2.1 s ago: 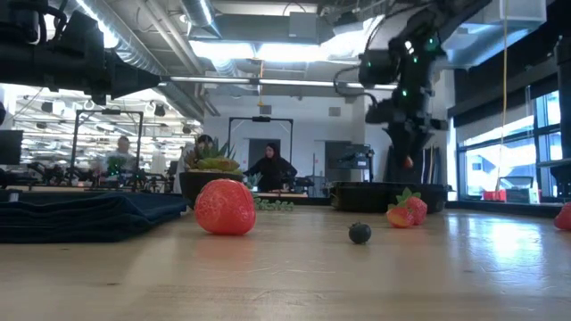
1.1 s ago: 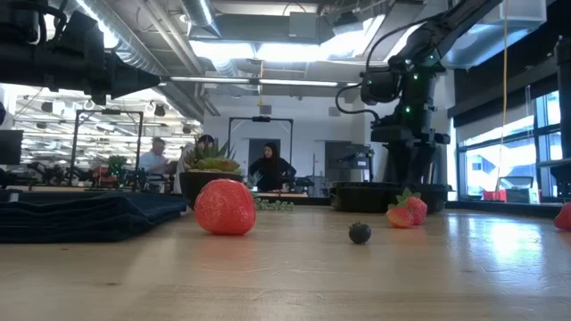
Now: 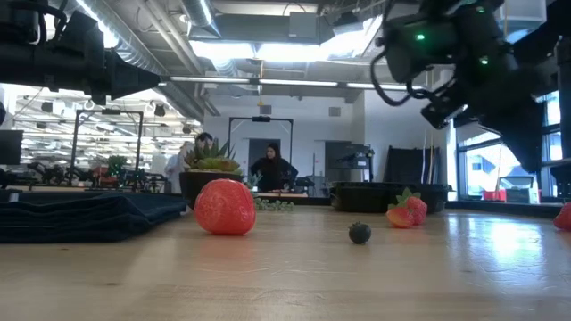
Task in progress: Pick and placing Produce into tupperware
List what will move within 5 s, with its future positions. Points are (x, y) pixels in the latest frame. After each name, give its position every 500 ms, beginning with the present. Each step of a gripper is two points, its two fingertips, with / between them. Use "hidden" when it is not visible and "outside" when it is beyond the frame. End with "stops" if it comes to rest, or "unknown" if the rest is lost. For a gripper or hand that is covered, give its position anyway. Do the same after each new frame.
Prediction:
leafy red strawberry: (568, 217) (568, 217) (568, 217) (569, 218) (565, 216) (485, 186) (406, 156) (399, 171) (400, 182) stops
robot's right gripper: (539, 172)/(533, 168) outside/(568, 207) outside outside outside (516, 215)/(513, 213) (386, 156)/(393, 155) (397, 175)/(405, 173) (390, 183)/(398, 182) (388, 182)/(396, 181) (384, 182)/(398, 181)

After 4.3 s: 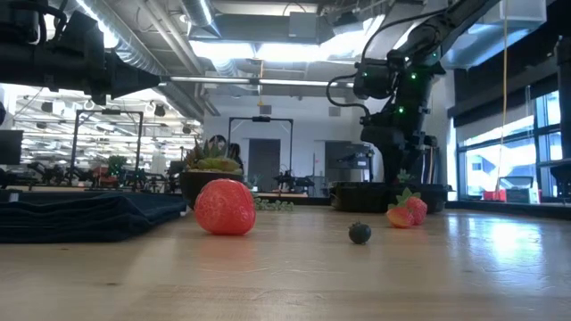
robot's right gripper: (388, 182)/(396, 181) (386, 182)/(396, 181) (384, 183)/(399, 181) (371, 167)/(376, 169) (450, 151)/(447, 153) (516, 152)/(506, 149) (522, 152)/(511, 147) (558, 146)/(543, 134) outside outside outside

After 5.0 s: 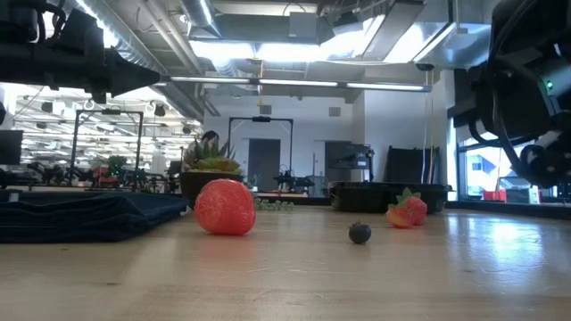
brown kiwi: hidden hidden hidden (452, 157) (429, 165) (406, 174) (403, 176) hidden hidden hidden hidden
robot's right gripper: outside outside outside (429, 163)/(441, 158) (381, 162)/(398, 161) (392, 183)/(409, 181) (387, 185)/(403, 183) (387, 185)/(404, 183) (386, 185)/(404, 183) (365, 158)/(382, 158) (355, 137)/(366, 146)

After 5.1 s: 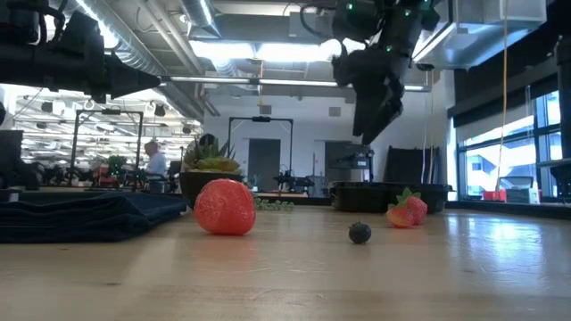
leafy red strawberry: (413, 209) (413, 209) (413, 209) (413, 209) (413, 209) (415, 209) (412, 188) (407, 167) hidden hidden hidden
robot's right gripper: (357, 135)/(365, 144) (387, 127)/(372, 136) (399, 155)/(380, 155) (420, 197)/(394, 191) (431, 226)/(400, 216) (427, 227)/(405, 220) (430, 217)/(417, 213) (398, 163)/(399, 163) (386, 171)/(394, 171) (385, 174)/(393, 173) (379, 173)/(388, 174)

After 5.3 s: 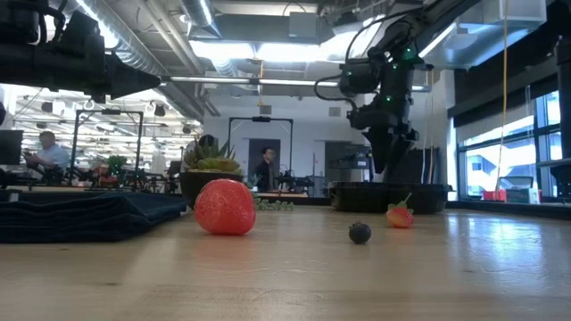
red-yellow strawberry with stem: (400, 216) (400, 216) (400, 216) (400, 216) (400, 216) (400, 216) (397, 203) (395, 190) (393, 177) (391, 164) (391, 164)
robot's right gripper: (378, 172)/(390, 173) (370, 136)/(376, 142) (362, 125)/(358, 134) (384, 170)/(369, 173) (410, 221)/(386, 215) (410, 231)/(393, 226) (405, 224)/(397, 222) (366, 162)/(366, 163) (381, 166)/(384, 167) stops

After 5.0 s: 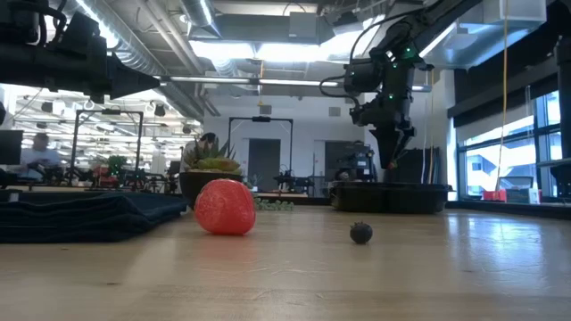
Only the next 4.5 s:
robot's right gripper: (384, 167)/(388, 168) (383, 167)/(391, 168) (406, 137)/(412, 141) (460, 113)/(475, 117) outside outside outside outside outside outside

